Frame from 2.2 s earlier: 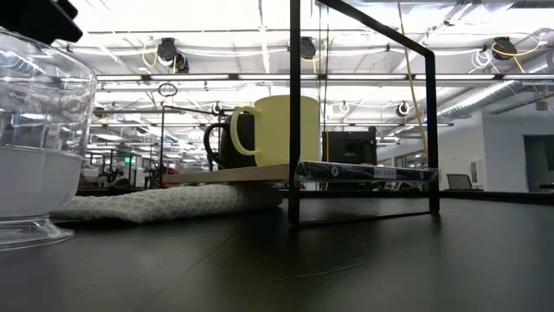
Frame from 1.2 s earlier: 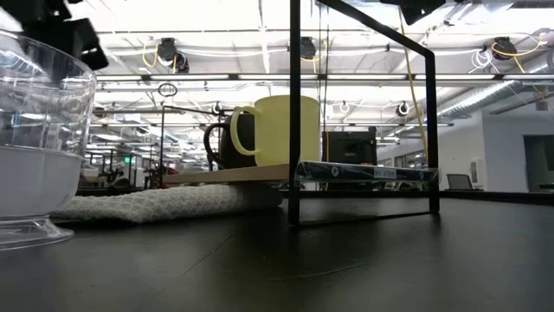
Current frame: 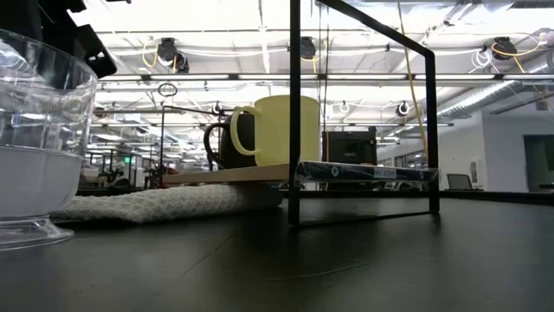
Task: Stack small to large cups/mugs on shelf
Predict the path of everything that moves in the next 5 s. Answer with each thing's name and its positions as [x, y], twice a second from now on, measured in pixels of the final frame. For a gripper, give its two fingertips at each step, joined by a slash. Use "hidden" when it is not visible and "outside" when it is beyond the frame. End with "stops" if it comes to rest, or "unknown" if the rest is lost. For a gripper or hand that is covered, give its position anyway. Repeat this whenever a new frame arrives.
clear footed mug: [19, 139] [19, 139] [19, 139] [21, 140] [25, 141] [32, 141] [46, 139] [70, 135] [94, 132] [141, 133] [159, 135]
left gripper: [111, 71]/[61, 83] [109, 70]/[58, 82] [106, 78]/[60, 90] [111, 90]/[66, 103] [120, 92]/[79, 115] [128, 95]/[92, 133] [145, 99]/[104, 138] [180, 81]/[138, 123] [215, 64]/[173, 107] [259, 43]/[216, 105] [261, 38]/[225, 104]

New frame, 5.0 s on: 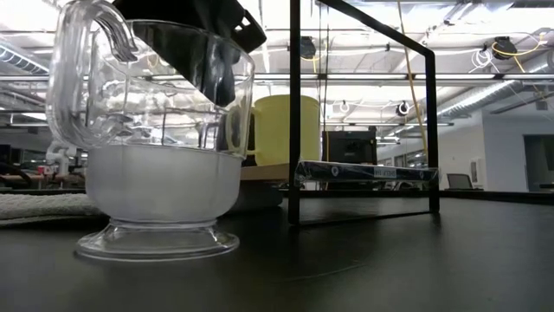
clear footed mug: [159, 135] [171, 135] [176, 135] [164, 132] stops
left gripper: [261, 38]/[225, 104] [264, 38]/[233, 101] [263, 35]/[236, 101] [261, 29]/[232, 97] outside outside [63, 56]/[30, 55] [74, 86]/[42, 92] [76, 80]/[58, 92] [76, 65]/[73, 90] [76, 62]/[73, 88]

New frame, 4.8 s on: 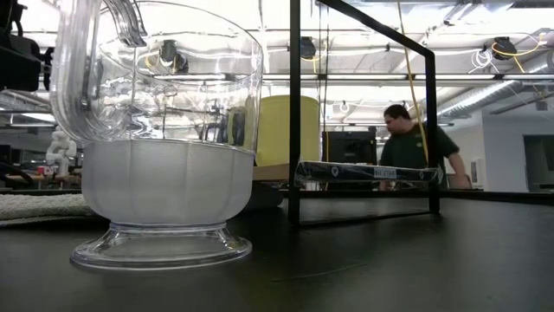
right gripper: outside outside outside outside [216, 0]/[275, 3] [208, 18]/[275, 18] [202, 37]/[278, 33] [200, 37]/[279, 33] [207, 67]/[284, 54] [209, 99]/[286, 77] [201, 111]/[281, 89]

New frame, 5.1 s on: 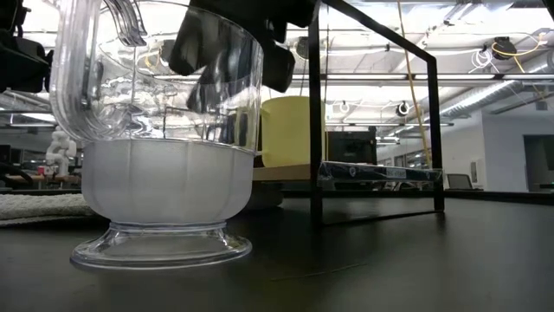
clear footed mug: [164, 132] [161, 131] [161, 131] [160, 109] [159, 87] [158, 69] hidden [286, 5] [313, 29] [331, 55] [328, 72]
right gripper: [197, 107]/[279, 88] [180, 94]/[270, 84] [183, 95]/[274, 85] [188, 89]/[273, 84] [192, 82]/[272, 83] [196, 76]/[272, 82] outside outside [327, 22]/[338, 21] [345, 53]/[356, 50] [342, 69]/[354, 64]

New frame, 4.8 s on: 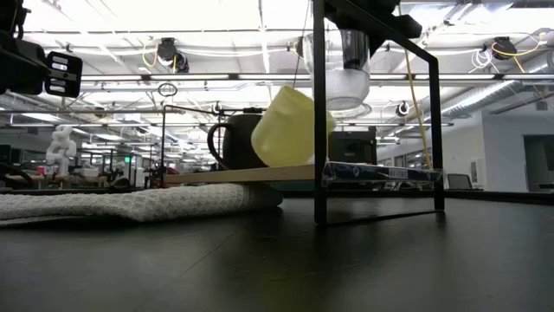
clear footed mug: [336, 72] [316, 71] [287, 54] [320, 72] [326, 84] [332, 113] [340, 120] [349, 120] [333, 123] [328, 125] [335, 127]
yellow mug: [292, 128] [277, 124] [233, 129] stops
right gripper: [350, 70]/[362, 66] [331, 67]/[341, 62] [305, 55]/[315, 55] [335, 73]/[345, 68] [341, 82]/[351, 78] [349, 111]/[359, 105] [356, 118]/[366, 112] [362, 118]/[373, 112] [348, 123]/[359, 117] [342, 126]/[353, 120] [346, 127]/[358, 120]

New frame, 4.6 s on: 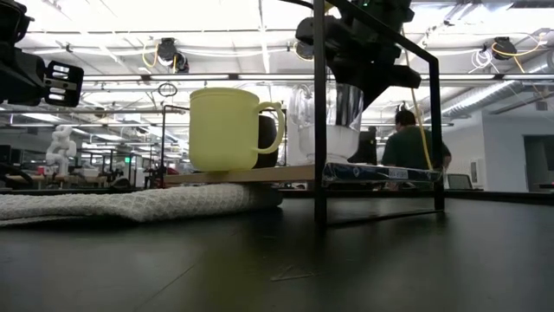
clear footed mug: [328, 126] [337, 127] [346, 128] [349, 128] stops
right gripper: [341, 127]/[352, 120] [348, 128]/[359, 120] [354, 129]/[366, 120] [353, 126]/[367, 115] [351, 122]/[366, 109] [337, 100]/[362, 91] [308, 51]/[354, 53] [287, 9]/[345, 22] [299, 0]/[330, 21] outside outside

